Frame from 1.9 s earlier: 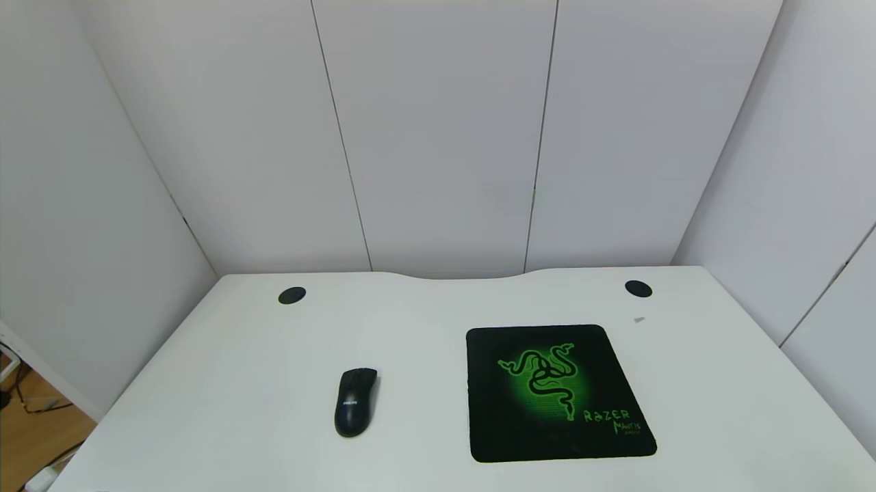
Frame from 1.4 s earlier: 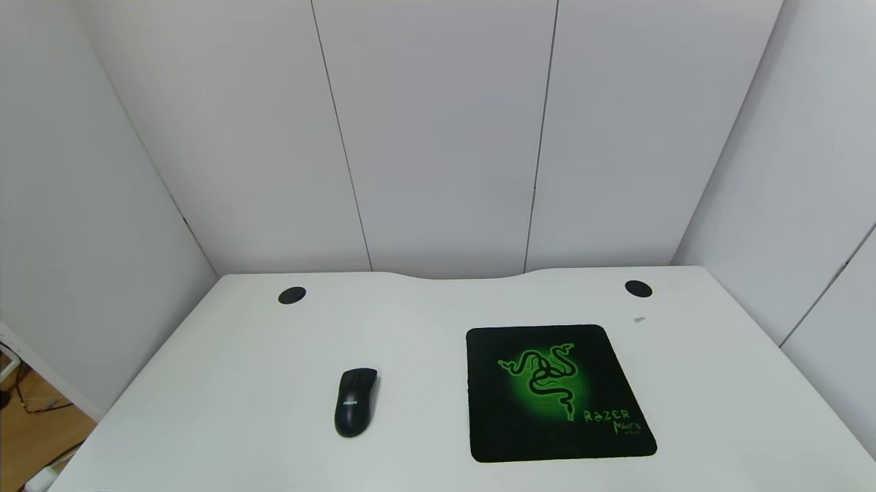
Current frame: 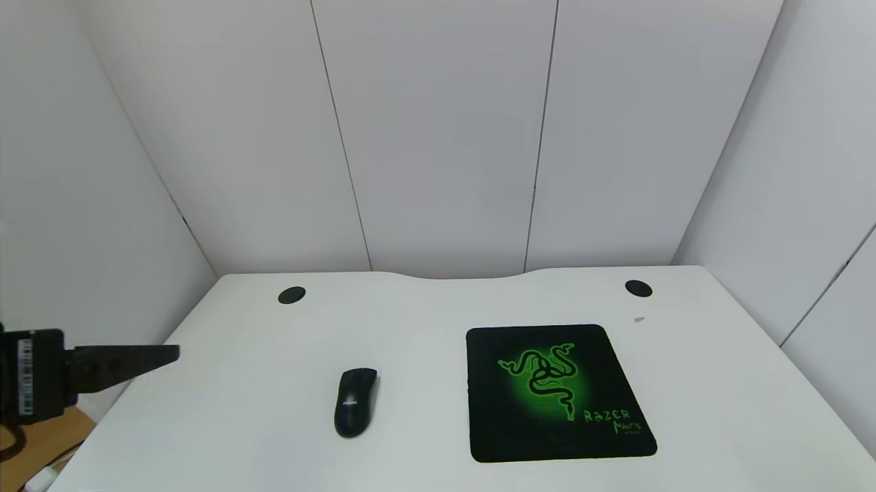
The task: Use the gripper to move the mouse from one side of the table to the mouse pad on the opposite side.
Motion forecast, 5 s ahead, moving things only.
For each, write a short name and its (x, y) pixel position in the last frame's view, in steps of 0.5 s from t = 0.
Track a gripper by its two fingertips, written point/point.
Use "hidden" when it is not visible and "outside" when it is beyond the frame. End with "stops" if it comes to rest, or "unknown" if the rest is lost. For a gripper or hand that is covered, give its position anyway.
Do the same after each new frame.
black computer mouse: (356, 402) (356, 402) (356, 402) (356, 402) (356, 402) (356, 402) (355, 402) (353, 402) (355, 398) (366, 385) (387, 371)
robot's left gripper: (57, 351)/(161, 343) (167, 358)/(256, 346) (237, 374)/(313, 368) (273, 374)/(342, 368) (295, 384)/(358, 378) (302, 390)/(364, 382) (314, 400)/(371, 390) (328, 400)/(359, 395) (327, 399)/(358, 393) (332, 388)/(365, 381) (363, 361)/(397, 354)

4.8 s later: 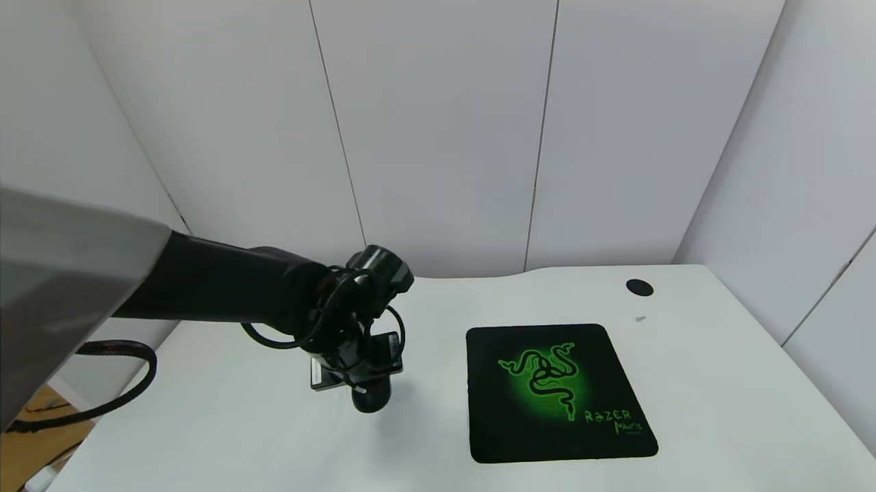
black computer mouse: (372, 377) (408, 361) (455, 362) (496, 366) (516, 389) (520, 399) stops
robot's left gripper: (350, 371)/(384, 363) (388, 354)/(422, 346) (436, 352)/(469, 345) (478, 359)/(510, 352) (501, 380)/(533, 374) (504, 391)/(535, 386) (503, 392)/(533, 387) (498, 392)/(537, 385) (491, 392)/(541, 383) (489, 382)/(545, 372) (441, 343)/(501, 336)

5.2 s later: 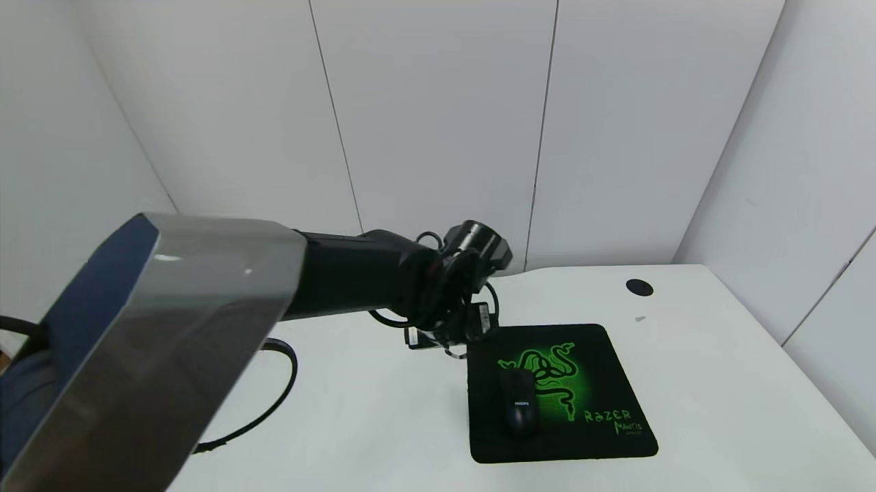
robot's left gripper: (419, 331)/(478, 323) (349, 319)/(409, 311) (283, 316)/(349, 308) (199, 324)/(276, 310) (68, 331)/(169, 314) outside/(20, 373) outside outside outside outside outside

